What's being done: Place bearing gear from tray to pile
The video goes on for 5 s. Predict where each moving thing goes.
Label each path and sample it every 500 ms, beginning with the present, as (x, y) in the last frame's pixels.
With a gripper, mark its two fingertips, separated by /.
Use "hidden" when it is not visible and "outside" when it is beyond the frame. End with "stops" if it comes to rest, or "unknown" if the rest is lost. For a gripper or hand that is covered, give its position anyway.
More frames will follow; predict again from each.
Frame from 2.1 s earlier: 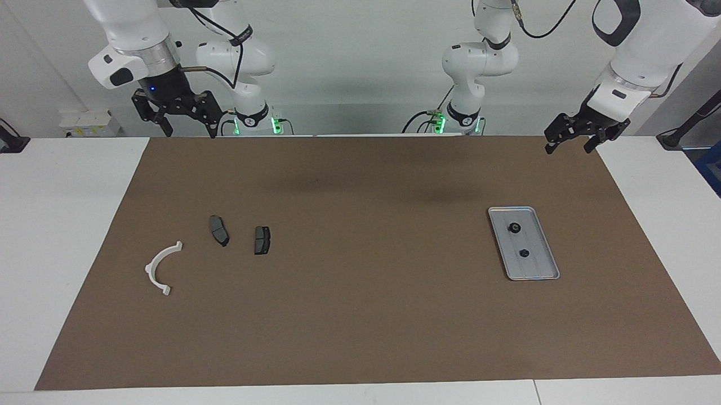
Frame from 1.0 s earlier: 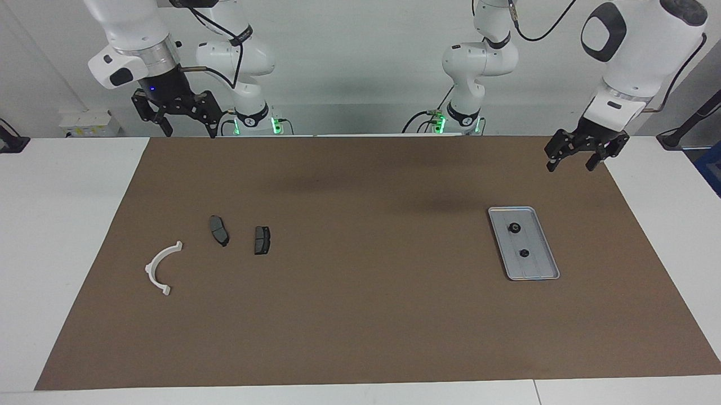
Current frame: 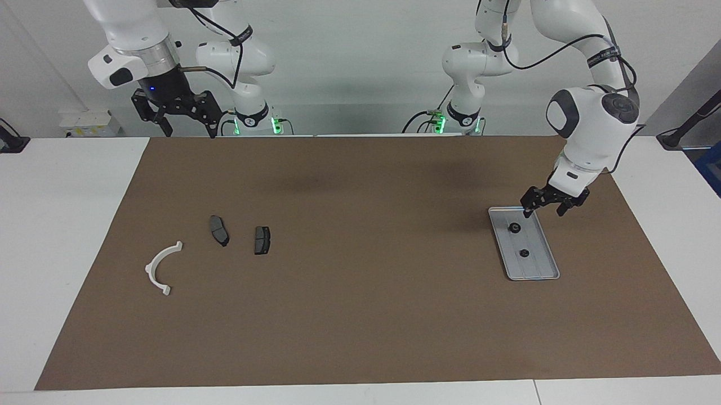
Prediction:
larger black bearing gear: (514, 227) (514, 227) (514, 227) (514, 227) (514, 227) (527, 222) (476, 220) (425, 232) (399, 248) stops
robot's left gripper: (530, 216)/(561, 214) (518, 218)/(547, 216) (511, 222)/(539, 220) (507, 231)/(535, 229) (508, 233)/(525, 232) (518, 231)/(528, 230) (491, 226)/(503, 224) (404, 238)/(416, 235) (401, 254)/(412, 251) (400, 256)/(410, 253) (393, 255)/(407, 251)
robot's right gripper: (171, 133)/(211, 135) (171, 133)/(212, 135) (175, 139)/(215, 140) (188, 170)/(225, 172) (207, 203)/(242, 206) (212, 216)/(246, 219) (211, 216)/(245, 219) (210, 217)/(244, 219) (212, 216)/(246, 219) (222, 215)/(255, 218) (238, 215)/(271, 220)

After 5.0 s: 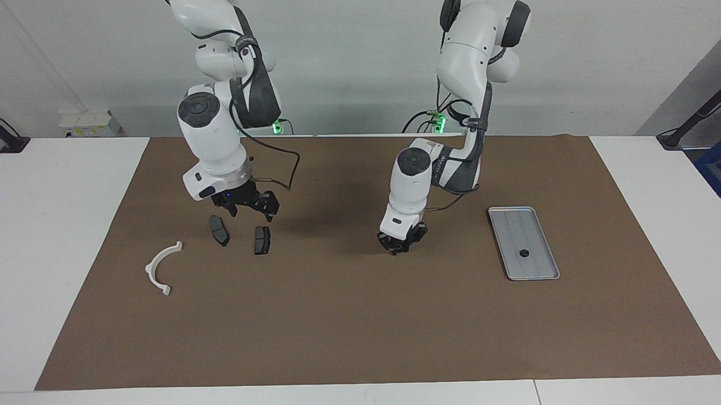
larger black bearing gear: (395, 247) (398, 246) (398, 246) (398, 246) (398, 246) (398, 246) (398, 246) (398, 246) (392, 244) (384, 245) (319, 248)
smaller black bearing gear: (524, 253) (524, 253) (524, 253) (524, 253) (524, 253) (524, 253) (524, 253) (524, 253) (540, 249) (554, 241) (513, 243)
robot's left gripper: (394, 255)/(406, 251) (467, 252)/(500, 245) (562, 242)/(596, 237) (531, 250)/(560, 247) (521, 254)/(550, 250) (514, 252)/(540, 249) (514, 254)/(538, 251) (521, 255)/(531, 254) (540, 251)/(548, 250) (557, 243)/(565, 242) (513, 245)/(521, 243)
robot's right gripper: (238, 215)/(271, 219) (243, 214)/(275, 219) (285, 204)/(316, 210) (325, 209)/(355, 216) (362, 223)/(391, 233) (376, 230)/(404, 241) (378, 237)/(406, 248) (379, 239)/(404, 248) (387, 244)/(398, 248) (385, 245)/(395, 249) (311, 246)/(324, 249)

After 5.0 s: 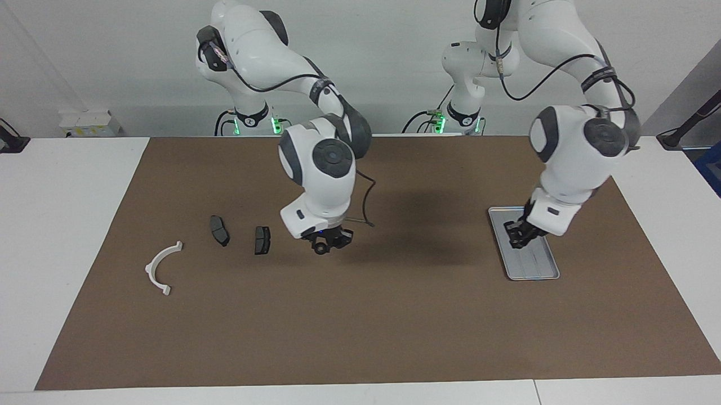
larger black bearing gear: (321, 247) (227, 256) (208, 278) (211, 288) stops
smaller black bearing gear: (516, 243) (403, 225) (387, 241) stops
robot's left gripper: (516, 245)/(524, 244) (403, 227)/(411, 225) (383, 246)/(391, 244) (384, 248)/(391, 246) (384, 249)/(391, 247) (391, 239)/(421, 232) (552, 181)/(587, 174) (604, 162)/(638, 153) (567, 159)/(604, 153) (551, 146)/(588, 142) (539, 141)/(577, 139)
robot's right gripper: (313, 246)/(326, 249) (221, 254)/(235, 253) (202, 279)/(215, 277) (204, 288)/(217, 286) (204, 288)/(218, 286) (202, 282)/(237, 278) (302, 237)/(334, 245) (360, 228)/(389, 239) (371, 237)/(399, 248) (372, 242)/(397, 253) (382, 248)/(391, 251)

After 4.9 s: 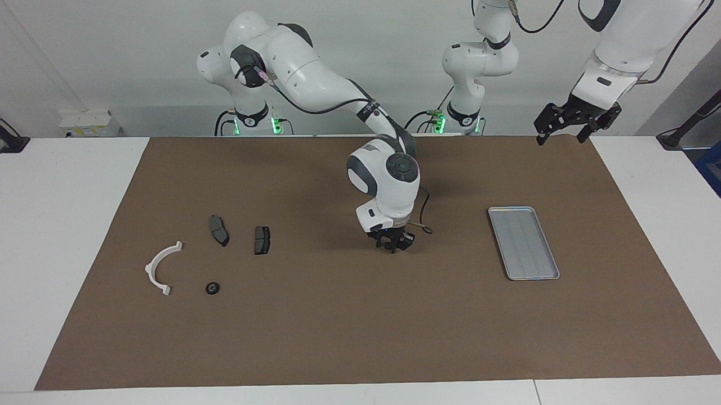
smaller black bearing gear: (388, 245) (380, 249) (293, 251) (235, 276) (240, 285) stops
robot's left gripper: (540, 141)/(578, 139) (545, 141)/(583, 138) (549, 142)/(586, 139) (539, 143)/(578, 142) (539, 143)/(578, 142) (536, 144)/(575, 142) (535, 156)/(574, 155) (530, 157)/(568, 156) (533, 157)/(571, 156) (535, 158)/(574, 157) (538, 159)/(576, 158)
robot's right gripper: (382, 247)/(391, 251) (377, 250)/(384, 253) (289, 253)/(298, 254) (230, 278)/(239, 277) (236, 286)/(245, 286) (238, 289)/(247, 288) (229, 288)/(257, 286) (225, 286)/(259, 284) (211, 268)/(246, 267) (192, 210)/(231, 211) (181, 138)/(223, 139)

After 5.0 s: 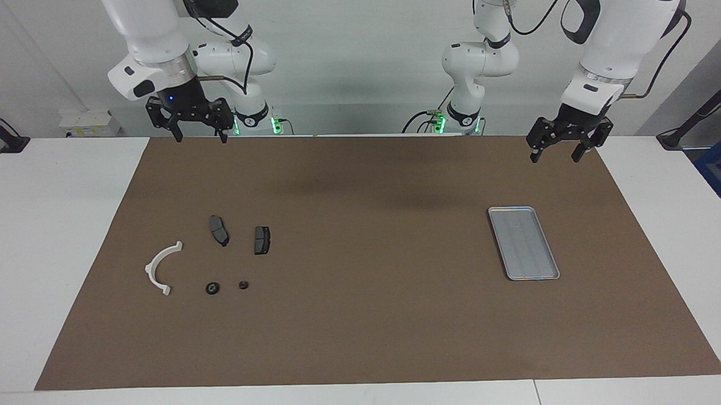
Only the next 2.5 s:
robot's right gripper: (181, 139)/(222, 140) (181, 120)/(223, 121) (183, 113)/(224, 114) (184, 114)/(226, 114) (188, 115)/(230, 114) (190, 116)/(232, 115)

